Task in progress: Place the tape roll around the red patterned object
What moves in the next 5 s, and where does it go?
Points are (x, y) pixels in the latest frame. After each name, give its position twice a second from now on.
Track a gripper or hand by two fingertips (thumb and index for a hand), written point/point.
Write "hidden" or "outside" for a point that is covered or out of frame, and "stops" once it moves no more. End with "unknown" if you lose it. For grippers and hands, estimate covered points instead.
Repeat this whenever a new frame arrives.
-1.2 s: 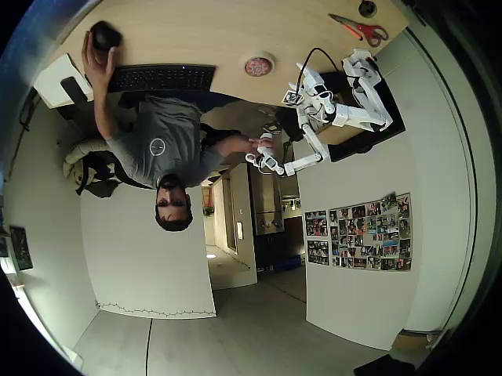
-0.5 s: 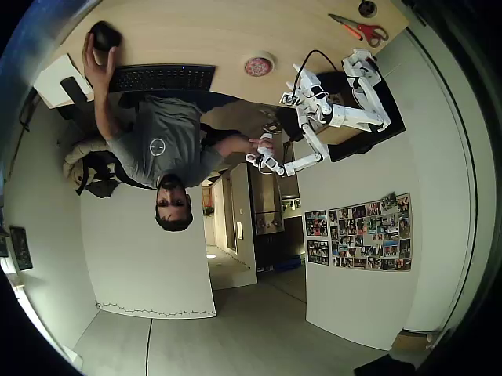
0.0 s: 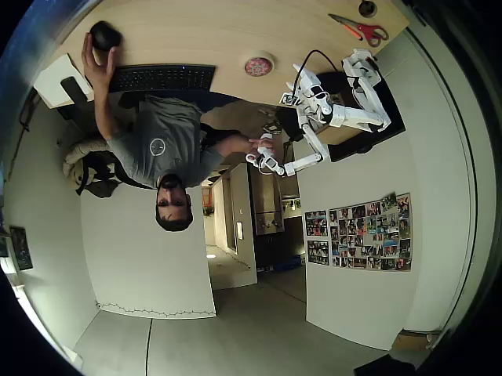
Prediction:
masking tape roll: (260, 63) (260, 63) (260, 63) (260, 63) (260, 63) (260, 63) (260, 63) (260, 63) (260, 63) (258, 79) (268, 54)
round red patterned object: (258, 67) (258, 67) (258, 67) (258, 67) (258, 67) (258, 67) (258, 67) (258, 67) (258, 67) (258, 76) (259, 78)
hand on the left: (115, 47)/(91, 34) (115, 47)/(91, 34) (115, 47)/(90, 34) (115, 47)/(90, 34) (115, 47)/(91, 34) (115, 47)/(92, 34) (115, 47)/(92, 34) (163, 56)/(151, 45) (240, 71)/(251, 64) (252, 92)/(267, 82) (257, 68)/(273, 54)

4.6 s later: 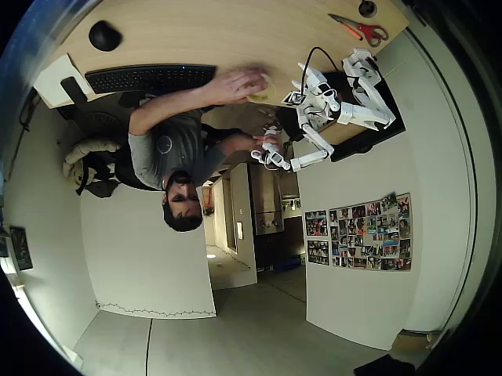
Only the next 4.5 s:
masking tape roll: (259, 86) (271, 46) (271, 46) (271, 46) (267, 61) (262, 76) (257, 89) (254, 82) (259, 75) (260, 74)
white robot gripper: (298, 63)/(292, 81) (298, 63)/(291, 81) (281, 60)/(275, 76) (271, 55)/(266, 70) (266, 69)/(265, 79) (262, 84)/(263, 90) (259, 98)/(262, 104) (260, 93)/(262, 101) (268, 100)/(269, 110) (283, 95)/(283, 107)
hand on the left: (249, 99)/(265, 86) (260, 60)/(275, 46) (194, 113)/(210, 102) (155, 139)/(168, 132) (153, 123)/(163, 115) (150, 110)/(159, 101) (149, 109)/(157, 101) (147, 110)/(156, 102) (147, 110)/(157, 102) (148, 114)/(158, 106)
hand on the right: (256, 155)/(253, 137) (253, 162)/(253, 146) (240, 159)/(240, 142) (232, 152)/(232, 136) (241, 165)/(236, 152) (248, 176)/(239, 165) (246, 176)/(241, 165) (246, 175)/(245, 160) (253, 181)/(251, 165) (258, 171)/(261, 156)

